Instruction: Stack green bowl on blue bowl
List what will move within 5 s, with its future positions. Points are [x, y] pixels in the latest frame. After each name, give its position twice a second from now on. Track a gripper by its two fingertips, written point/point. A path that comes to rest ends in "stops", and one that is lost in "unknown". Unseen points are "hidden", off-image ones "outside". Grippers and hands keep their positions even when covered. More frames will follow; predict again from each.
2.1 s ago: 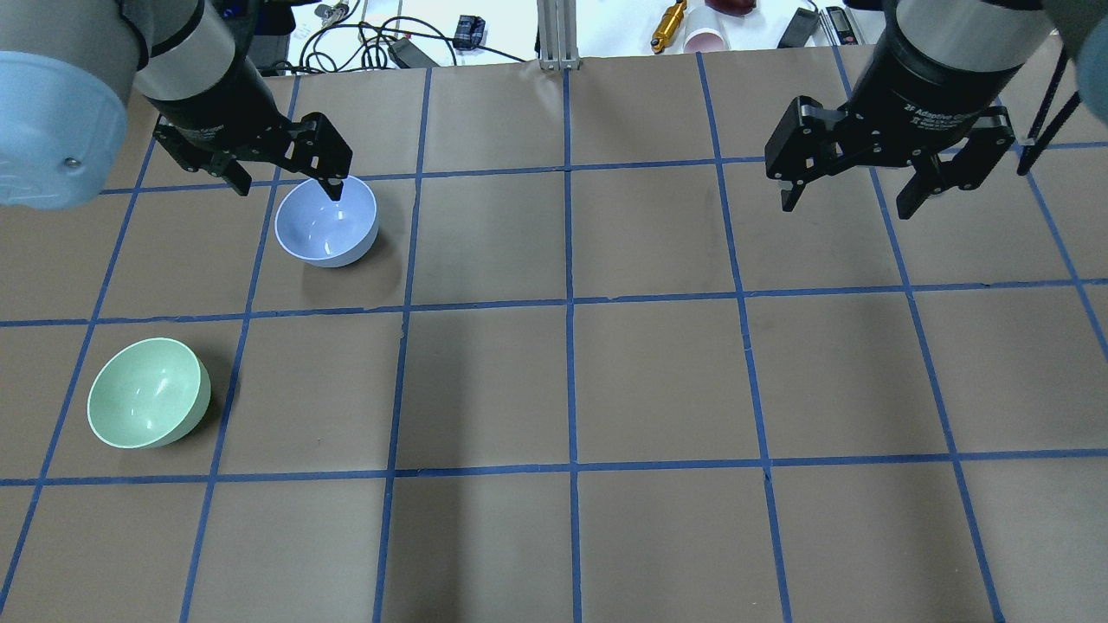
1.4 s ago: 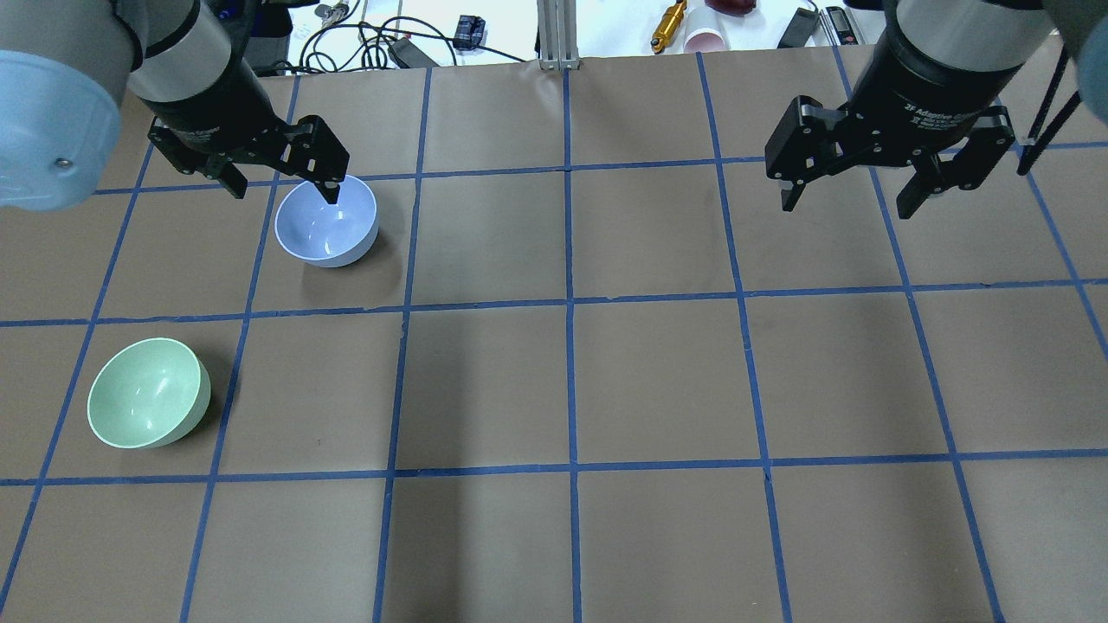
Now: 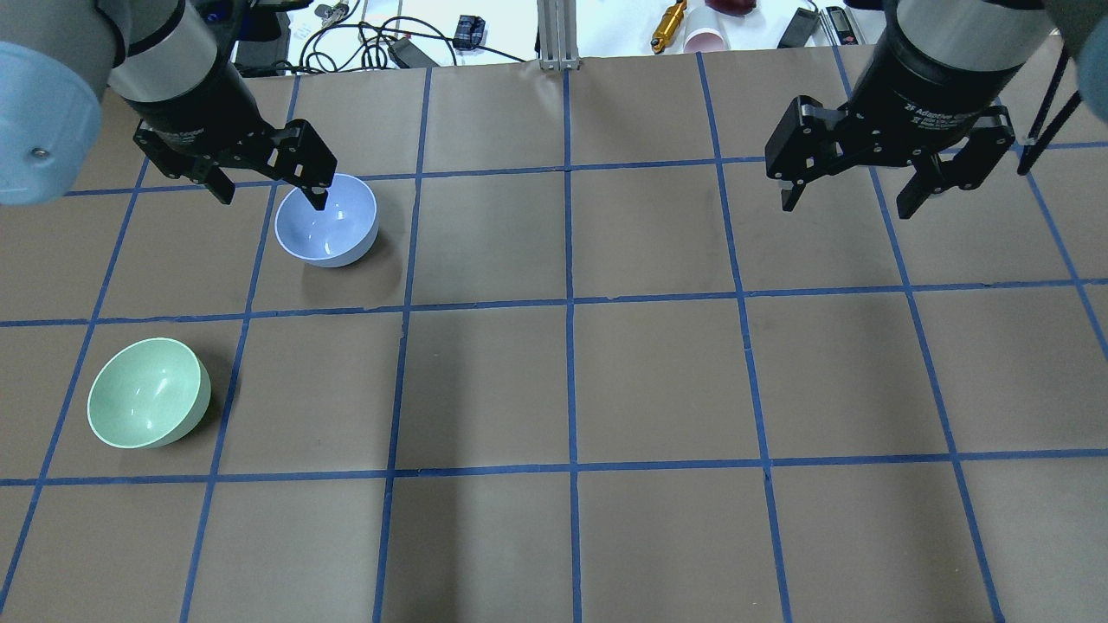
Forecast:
robot's left gripper: [234, 197]/[319, 202] [197, 230]/[277, 236] [155, 257]/[229, 260] [103, 282]/[174, 282] [66, 325]/[132, 325] [57, 357]/[117, 356] [63, 375]/[119, 377] [73, 384]/[126, 386] [90, 395]/[141, 397] [95, 407]/[146, 407] [96, 413]/[148, 410]

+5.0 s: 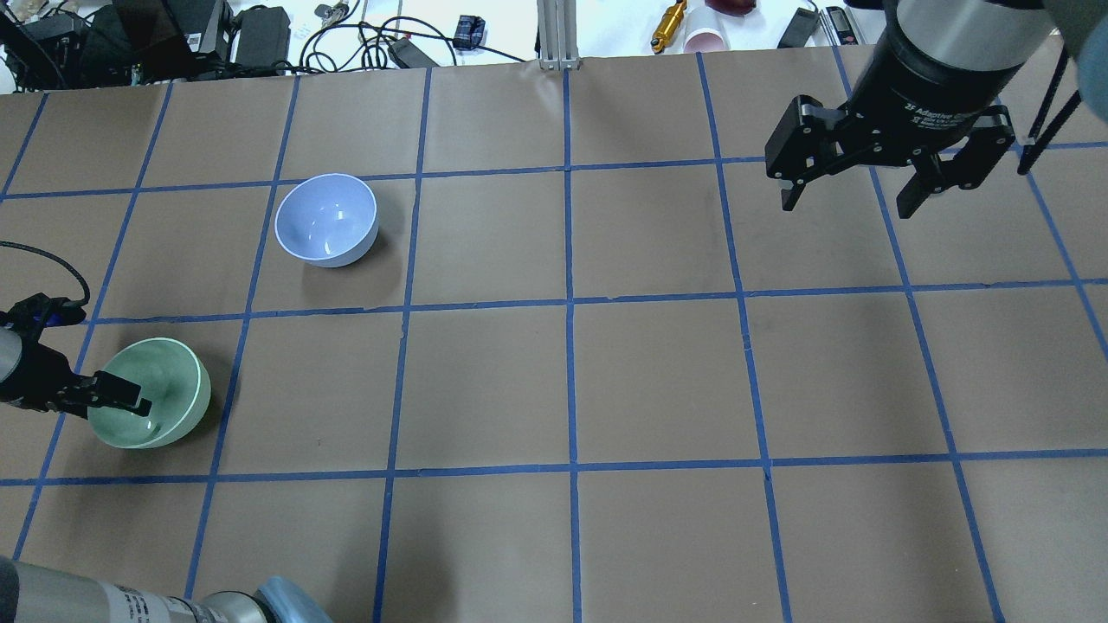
green bowl: [149, 393] [149, 393] [149, 393] [144, 396] [147, 398] [148, 390] [155, 357] [163, 315] [172, 273] [233, 224] [281, 201]
robot's left gripper: [96, 413]/[148, 410] [100, 413]/[151, 408] [117, 414]/[147, 411] [129, 414]/[138, 413] [133, 413]/[141, 413] [132, 405]/[138, 404] [121, 390]/[127, 389] [118, 367]/[123, 366] [135, 307]/[141, 305] [207, 248]/[213, 245] [266, 228]/[272, 225]

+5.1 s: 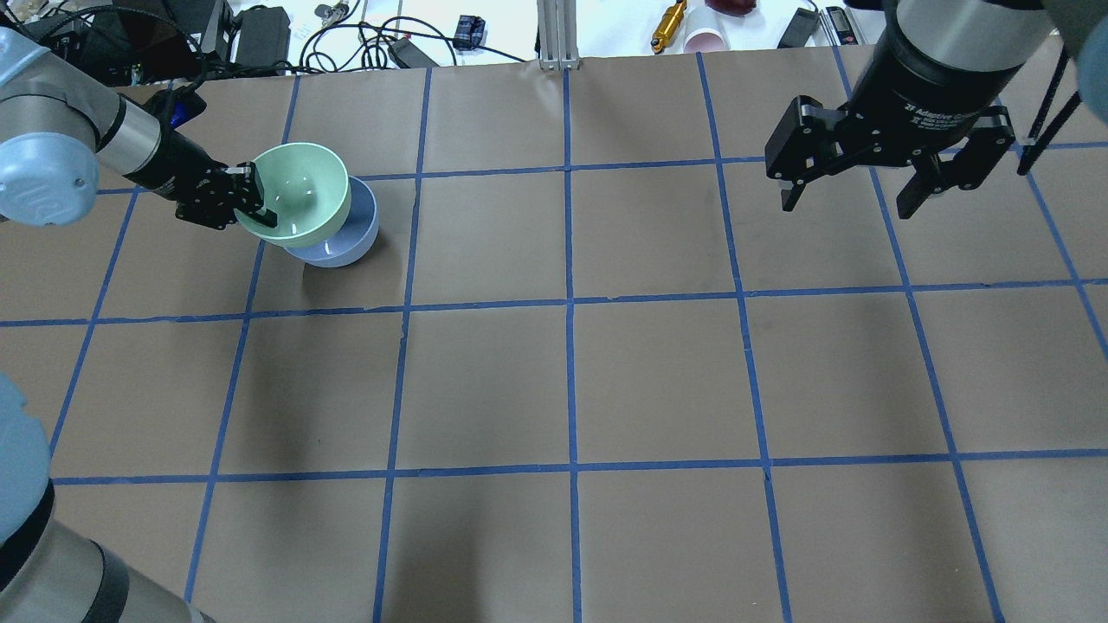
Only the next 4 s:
green bowl: [293, 196] [300, 186] [311, 199] [323, 214] stops
robot's left gripper: [269, 224]/[275, 221] [276, 215]/[282, 212] [280, 216]/[286, 213] [269, 221]/[299, 206] [253, 215]/[303, 196] [258, 200]/[322, 190] [261, 187]/[337, 186] [259, 188]/[343, 192] [234, 193]/[322, 201]

